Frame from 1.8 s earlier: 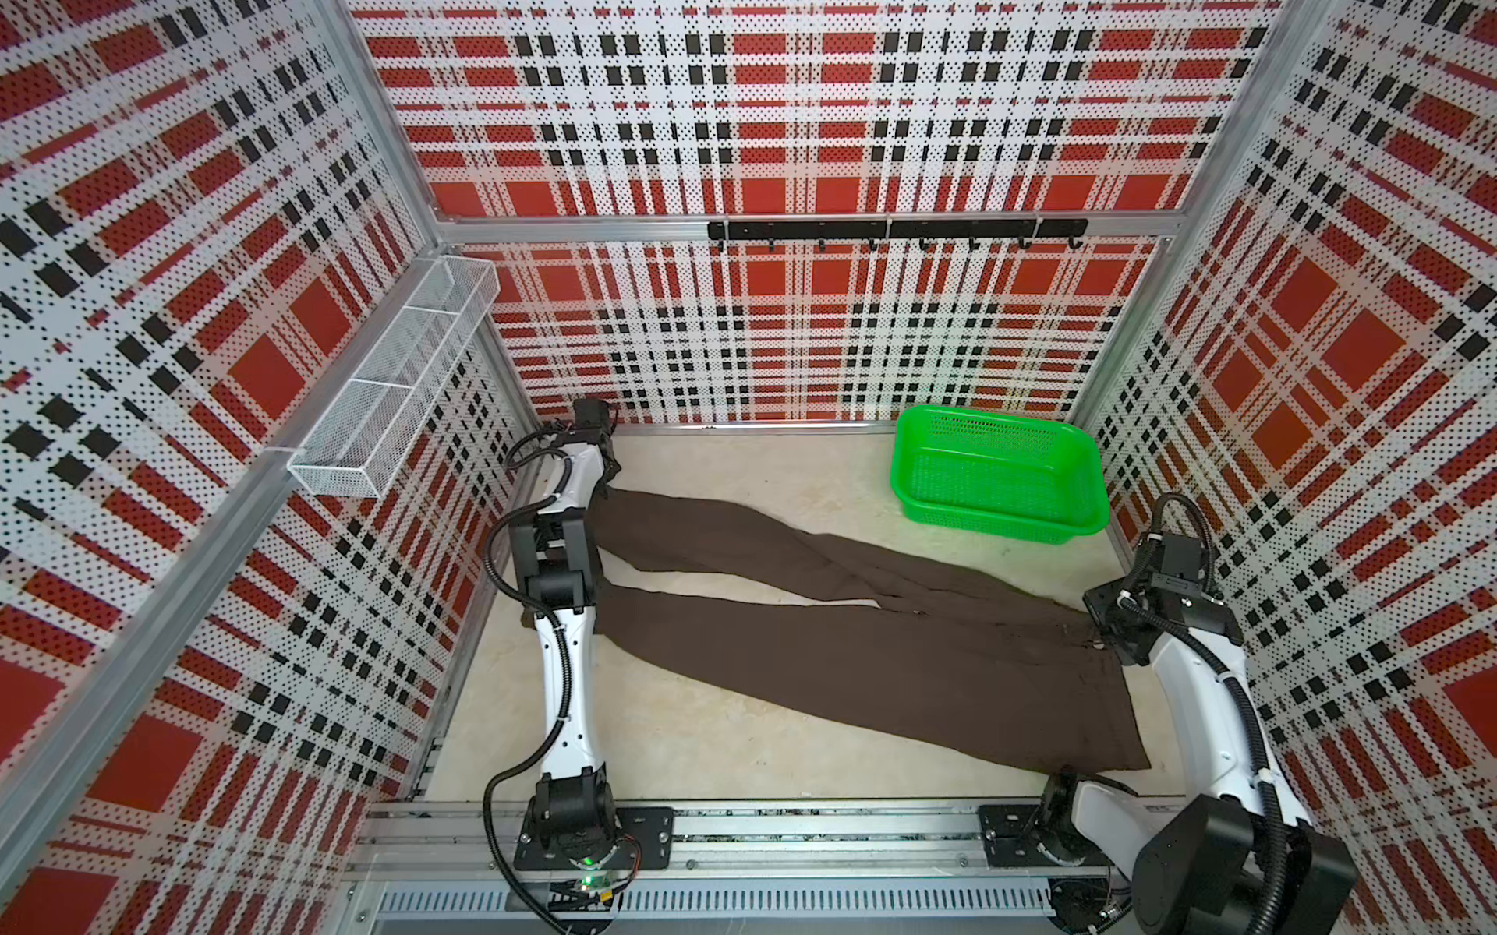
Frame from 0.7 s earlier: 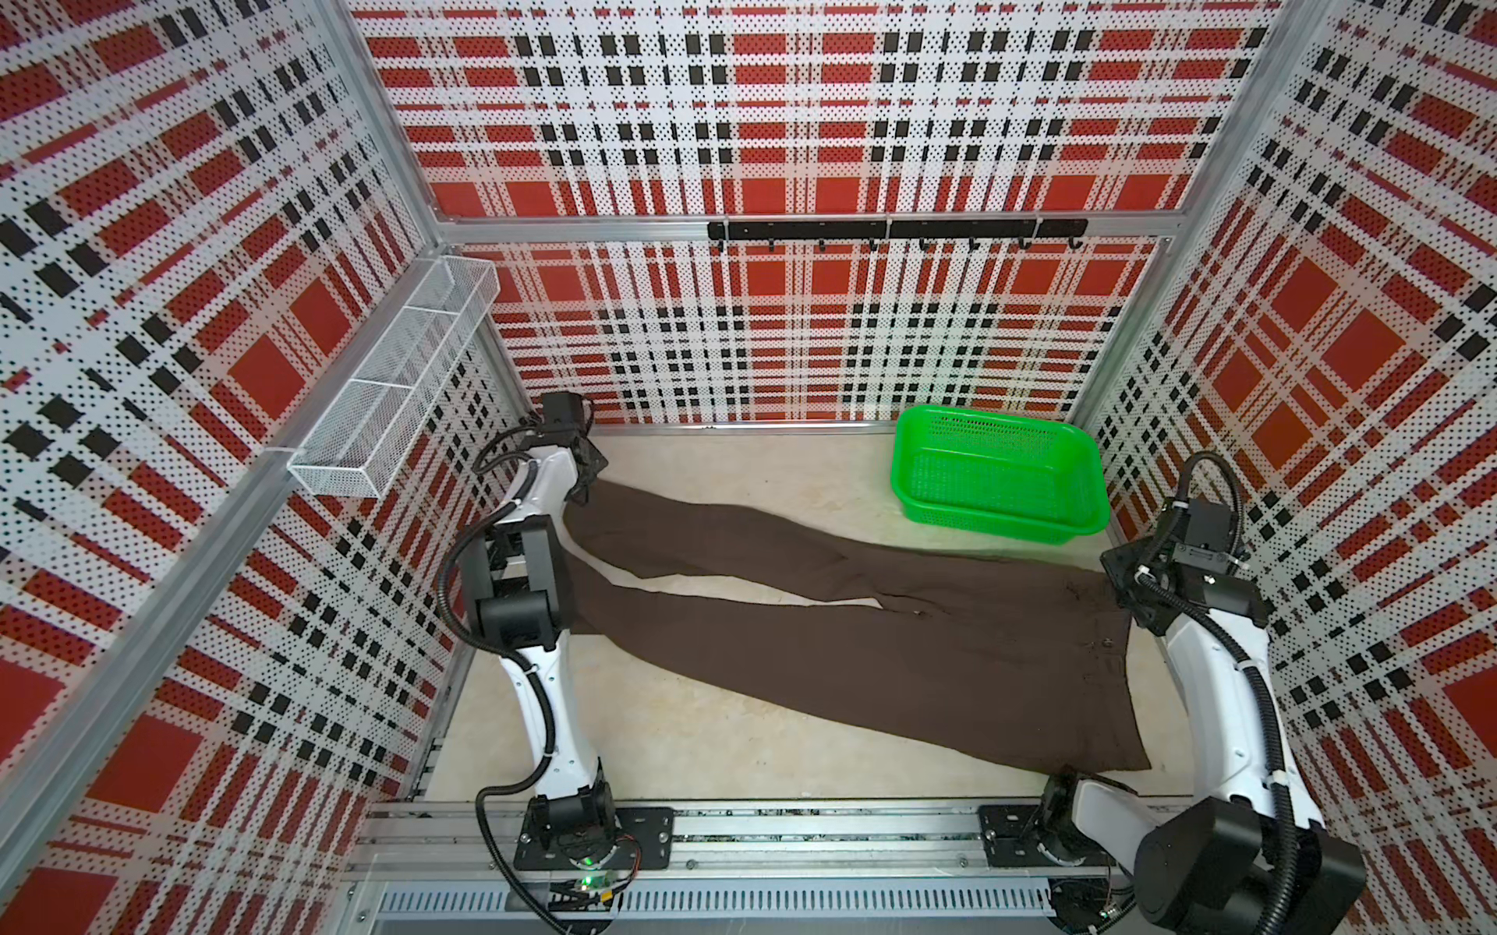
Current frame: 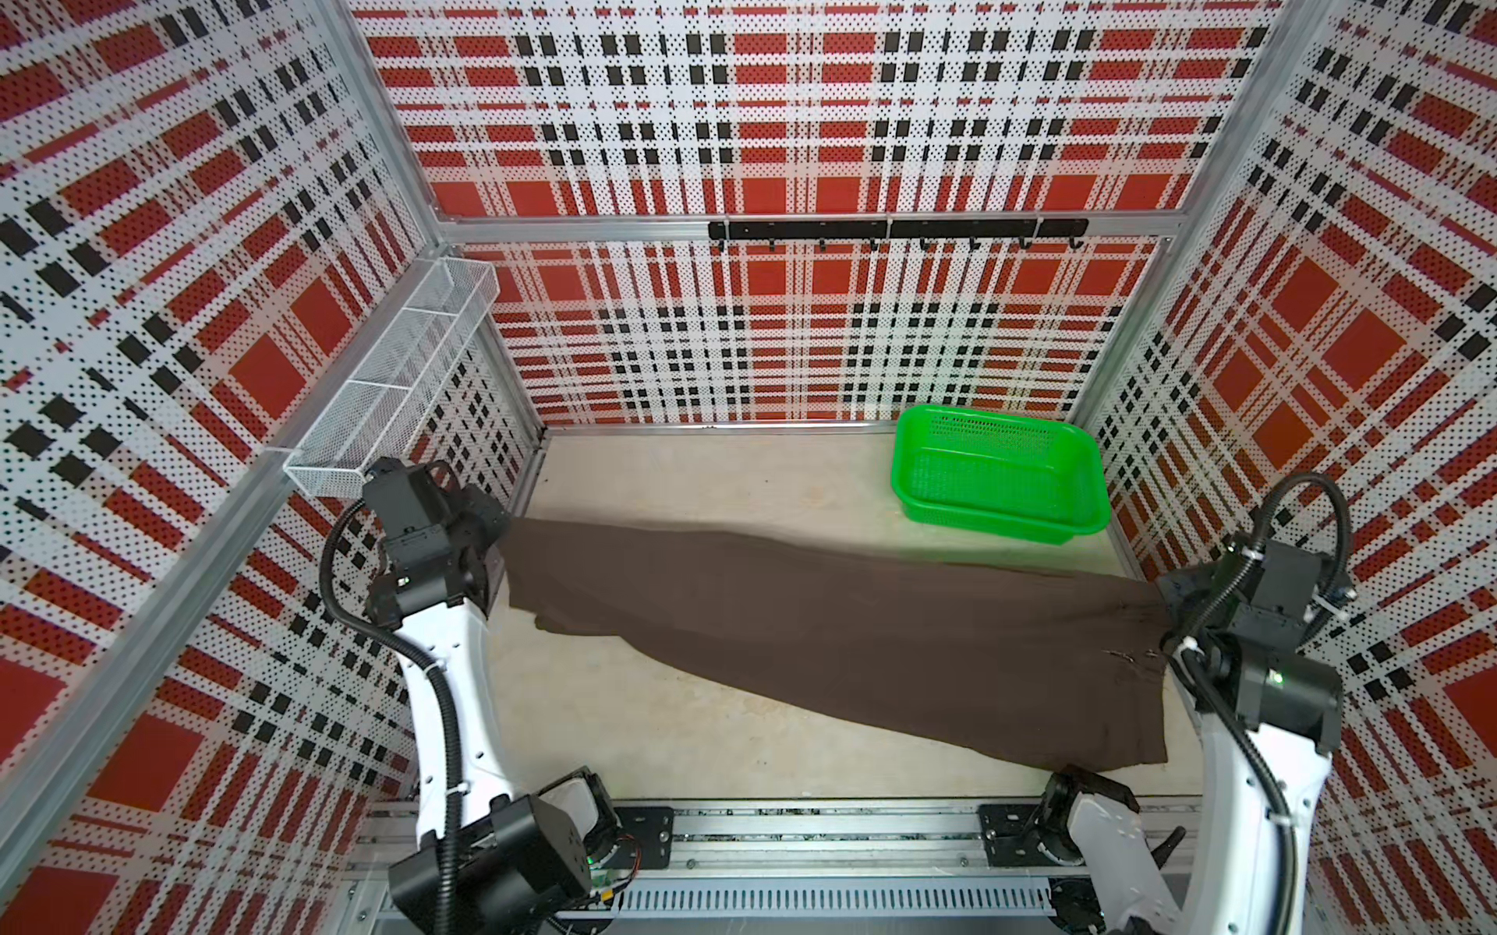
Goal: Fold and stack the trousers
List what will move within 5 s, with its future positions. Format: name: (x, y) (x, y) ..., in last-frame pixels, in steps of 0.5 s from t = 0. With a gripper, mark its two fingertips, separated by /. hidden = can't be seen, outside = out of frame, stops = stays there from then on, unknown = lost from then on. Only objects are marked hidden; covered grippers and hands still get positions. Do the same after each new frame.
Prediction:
brown trousers: (870, 636) (868, 647) (870, 624) (872, 614) (873, 606) (875, 600) stops
robot's left gripper: (471, 511)/(473, 508) (494, 469)/(496, 466) (554, 451)/(556, 449) (586, 440)/(588, 439) (588, 443)/(590, 442) (576, 439)/(578, 438) (572, 441)/(579, 436) (540, 432)/(577, 402) (551, 501)/(594, 464) (578, 613)/(612, 566) (596, 679)/(611, 640)
robot's right gripper: (1195, 590)/(1196, 593) (1140, 602)/(1141, 605) (1149, 596)/(1149, 599) (1140, 599)/(1141, 602) (1127, 570)/(1127, 572) (1109, 529)/(1110, 532) (1102, 513)/(1107, 534) (1126, 485)/(1137, 519) (1025, 532)/(1050, 561) (974, 597)/(1001, 623) (975, 597)/(1002, 623)

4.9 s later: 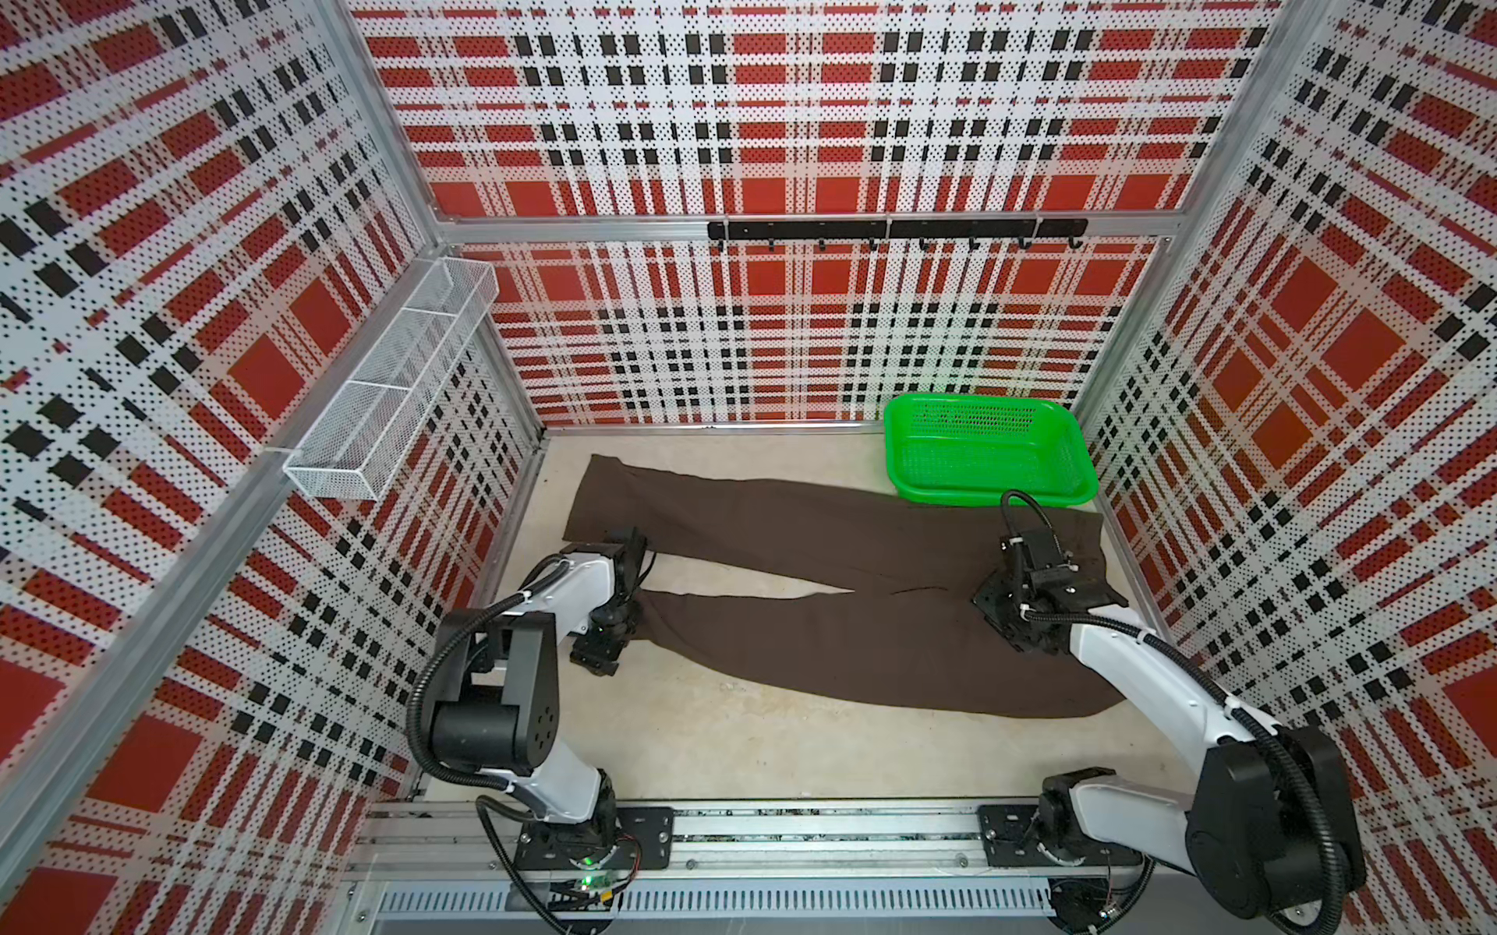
brown trousers: (875, 594) (875, 594) (875, 594) (874, 594) (872, 596) (870, 593) (858, 581) (854, 587) (845, 604) (840, 629) (840, 629)
robot's left gripper: (598, 674)/(615, 637) (582, 663)/(589, 626) (582, 635)/(582, 633) (553, 609)/(553, 608) (558, 616)/(558, 615) (555, 616)/(555, 615) (520, 609)/(520, 608) (509, 622)/(510, 620) (491, 692)/(492, 689) (468, 680)/(474, 648) (560, 643)/(569, 619)
robot's right gripper: (975, 597)/(1002, 623) (985, 592)/(1011, 619) (1000, 595)/(1026, 623) (1074, 620)/(1095, 658) (1118, 658)/(1136, 701) (1111, 685)/(1121, 709) (1137, 666)/(1137, 668) (1140, 667)/(1141, 669) (1144, 697)/(1144, 699) (1154, 664)/(1163, 702) (1089, 636)/(1097, 665)

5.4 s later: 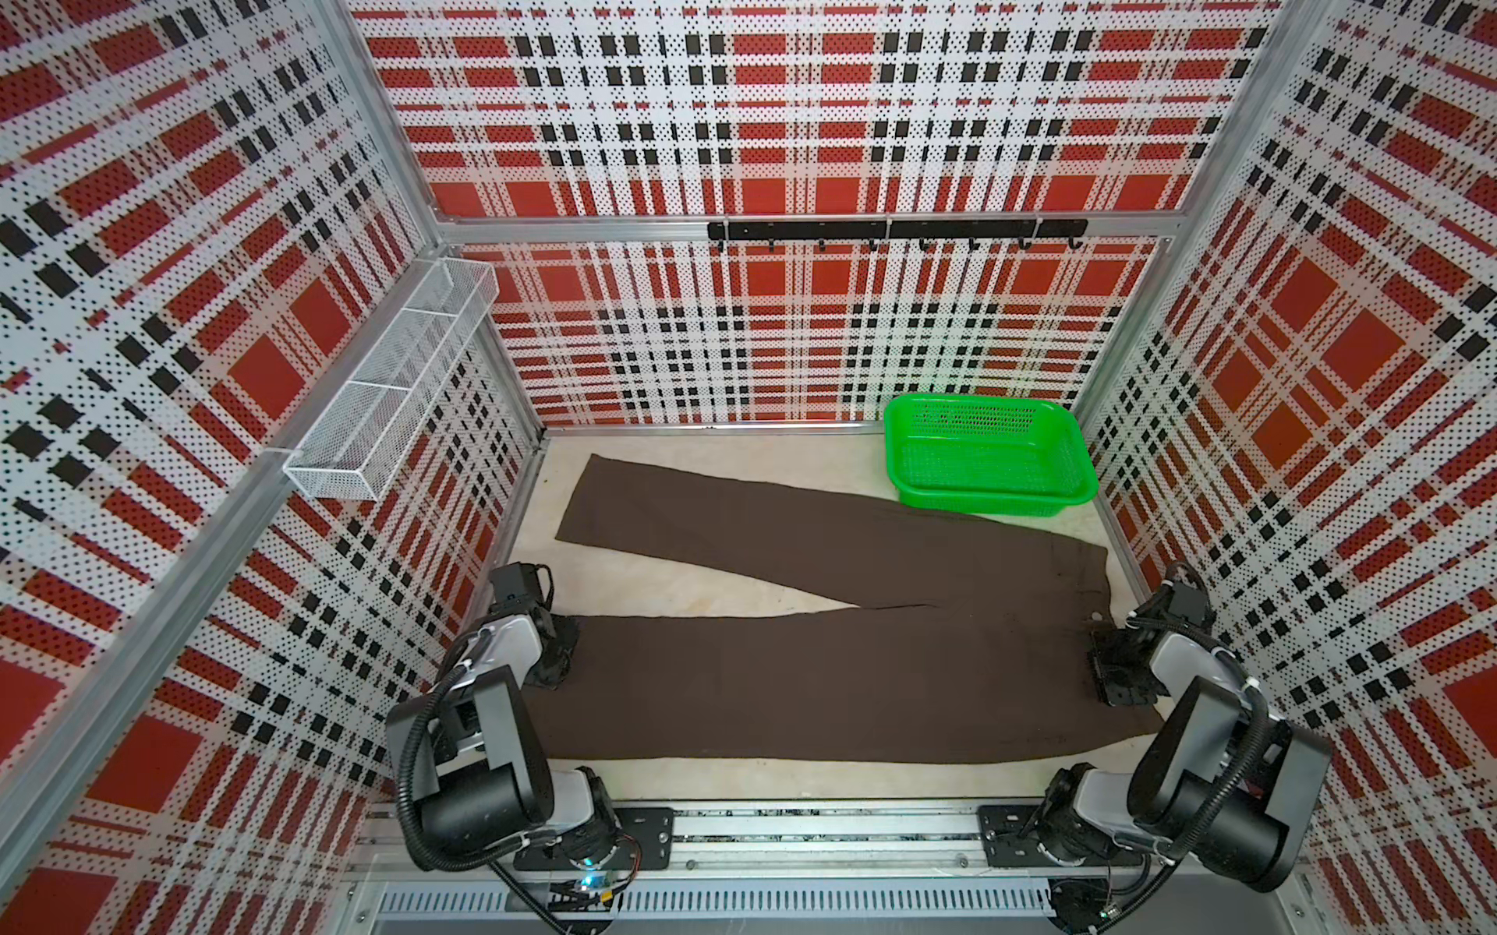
robot's left gripper: (557, 672)/(564, 647) (552, 668)/(561, 642) (603, 541)/(619, 517) (629, 526)/(647, 508) (613, 531)/(630, 514) (596, 548)/(614, 530) (581, 565)/(605, 541) (595, 513)/(626, 485) (587, 498)/(619, 470) (579, 497)/(610, 468) (577, 492)/(607, 465)
robot's right gripper: (1091, 659)/(1098, 689) (1129, 672)/(1135, 703) (1108, 599)/(1116, 628) (1073, 594)/(1082, 621) (1060, 606)/(1071, 633) (1065, 620)/(1078, 648) (1087, 603)/(1103, 635) (1119, 562)/(1136, 593) (1116, 576)/(1129, 605) (1117, 586)/(1128, 611) (1121, 588)/(1123, 591)

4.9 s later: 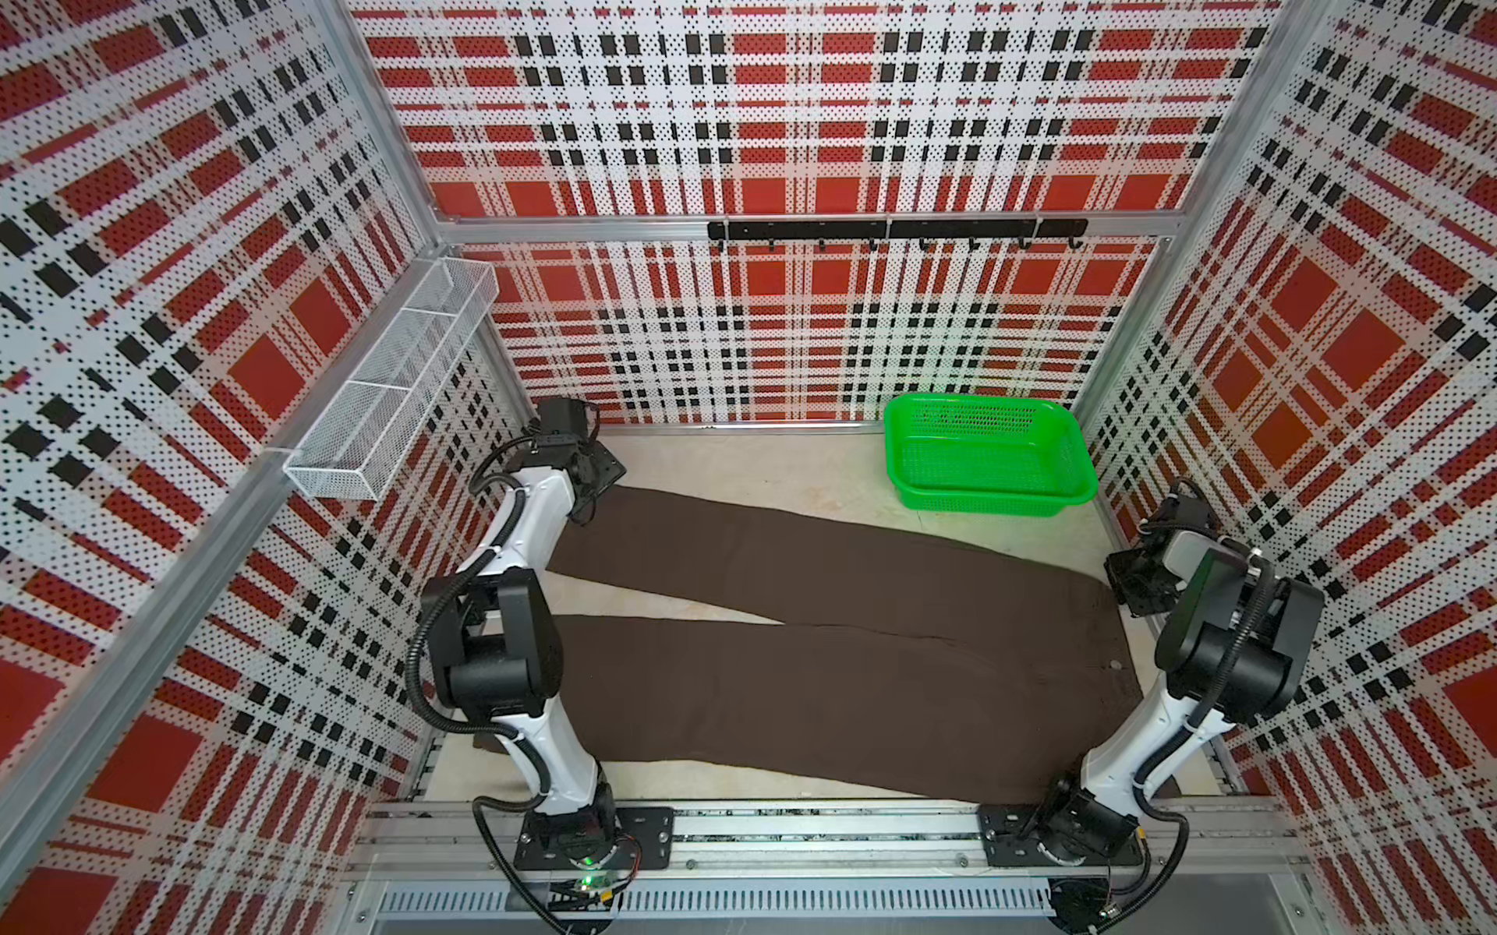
brown trousers: (835, 657) (837, 650) (838, 651) (840, 652) (841, 652) (842, 652) (842, 652) (843, 647) (849, 621) (855, 594) (857, 594)
robot's left gripper: (578, 497)/(608, 469) (577, 475)/(605, 448) (602, 449)/(628, 427) (590, 490)/(611, 469) (595, 492)/(616, 472) (587, 508)/(607, 495) (589, 507)/(596, 502) (588, 488)/(590, 487) (560, 437)/(562, 436) (564, 418)/(565, 417) (571, 414)/(572, 412)
robot's right gripper: (1119, 594)/(1121, 597) (1141, 552)/(1143, 555) (1124, 590)/(1125, 593) (1115, 605)/(1117, 609) (1115, 608)/(1116, 612) (1117, 601)/(1119, 605) (1118, 602)/(1120, 605) (1141, 575)/(1143, 578) (1140, 552)/(1142, 556) (1161, 500)/(1162, 503) (1140, 485)/(1141, 488)

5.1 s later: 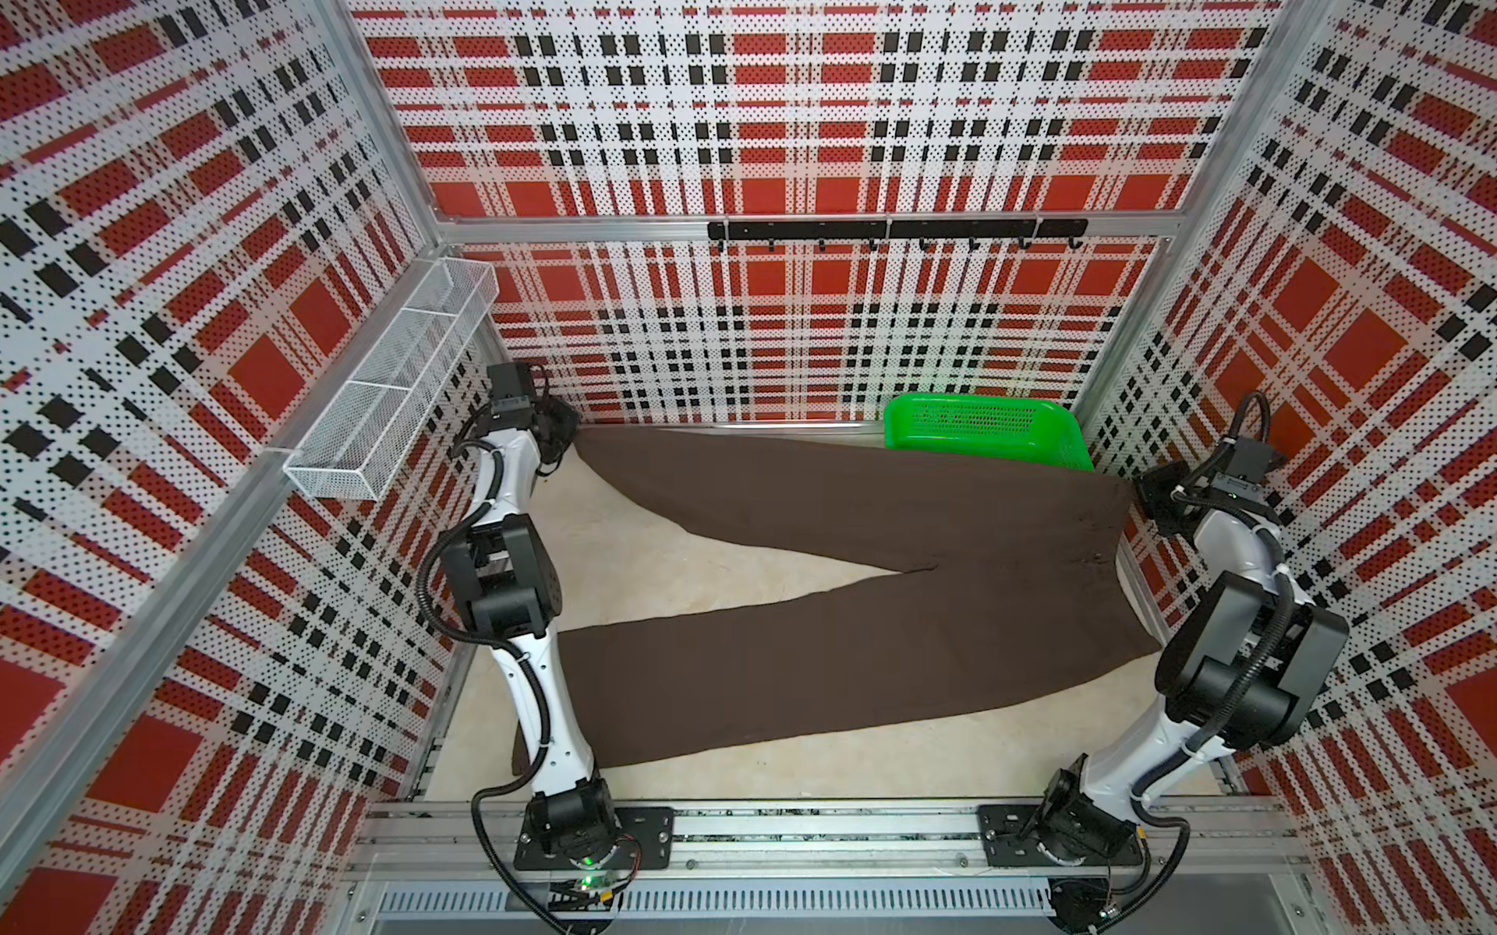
brown trousers: (856, 596) (849, 605) (844, 616) (842, 617) (833, 634) (830, 654) (833, 658) (836, 660) stops
robot's left gripper: (571, 426)/(573, 424) (528, 464)/(530, 462) (522, 504)/(524, 502) (508, 480)/(509, 478) (520, 507)/(521, 505) (514, 580)/(515, 577) (499, 578)/(500, 576) (502, 602)/(502, 600) (500, 648)/(500, 646) (513, 688)/(513, 684) (513, 694)/(513, 687)
robot's right gripper: (1140, 484)/(1141, 487) (1144, 508)/(1145, 511) (1160, 535)/(1161, 538) (1170, 517)/(1171, 520) (1159, 536)/(1160, 539) (1173, 572)/(1174, 575) (1171, 570)/(1172, 574) (1162, 581)/(1163, 584) (1161, 623)/(1162, 626) (1168, 639)/(1169, 642) (1167, 646)/(1175, 667)

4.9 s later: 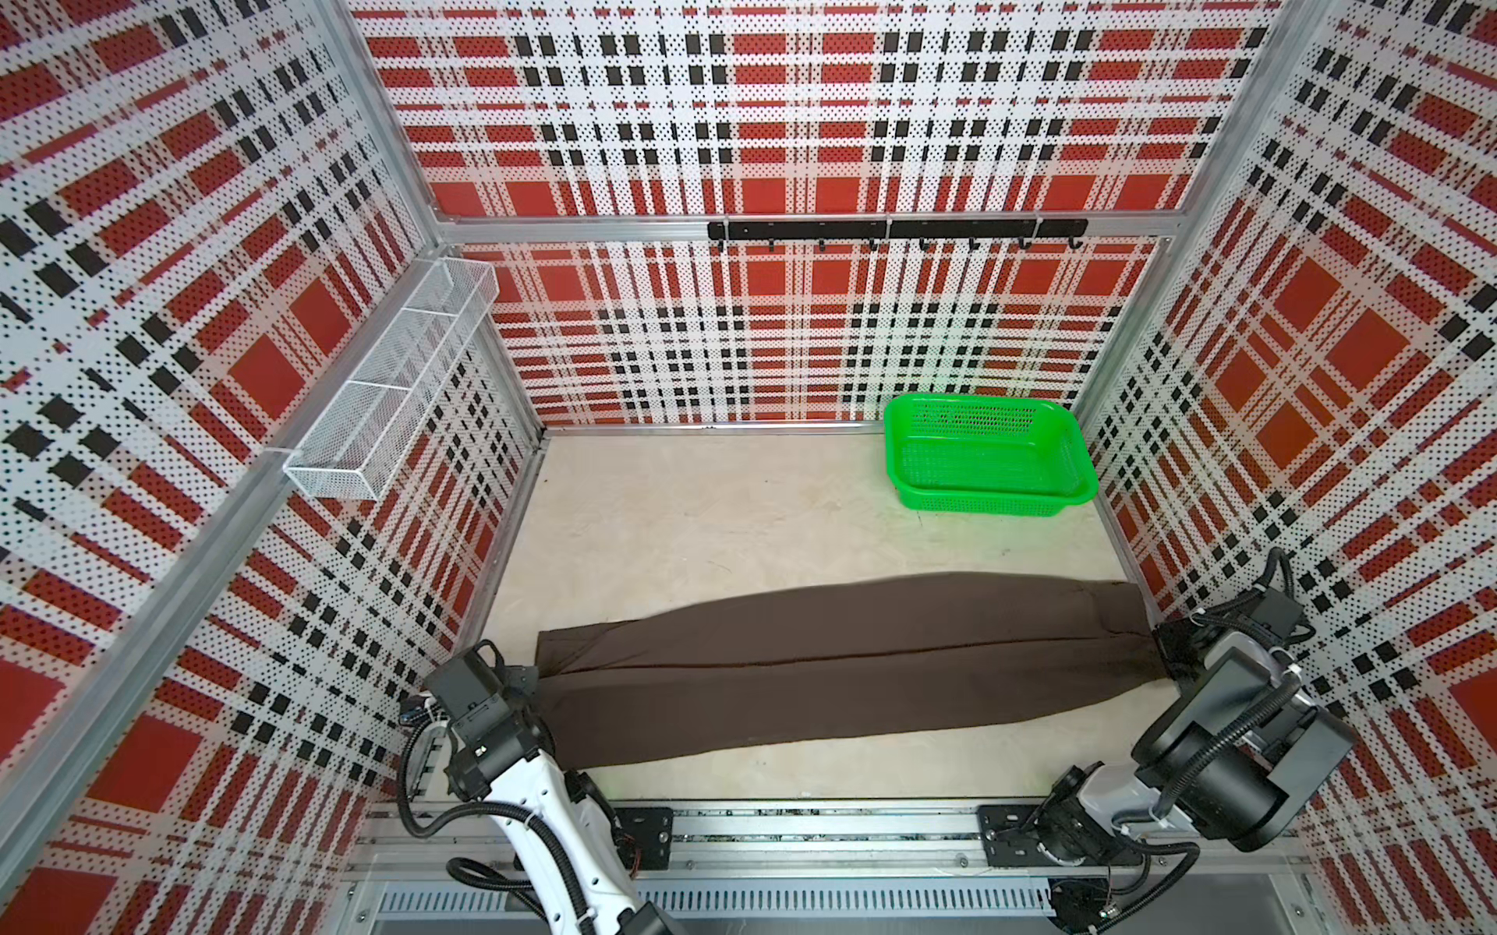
brown trousers: (844, 664) (844, 664) (844, 664) (846, 663) (854, 652) (865, 617) stops
robot's left gripper: (513, 691)/(513, 688) (502, 694)/(505, 664) (535, 655)/(538, 630) (601, 660)/(606, 644) (614, 634)/(618, 625) (654, 552)/(658, 546) (615, 505)/(637, 485) (565, 566)/(587, 542) (557, 576)/(577, 552) (579, 543)/(582, 541) (764, 501)/(767, 500)
robot's right gripper: (1167, 648)/(1169, 656) (1180, 627)/(1192, 664) (1141, 585)/(1150, 607) (1042, 604)/(1045, 609) (1034, 625)/(1038, 629) (1067, 624)/(1072, 630) (1032, 583)/(1041, 592) (999, 590)/(1009, 598) (994, 596)/(1004, 604) (993, 603)/(1003, 611) (1003, 594)/(1014, 603)

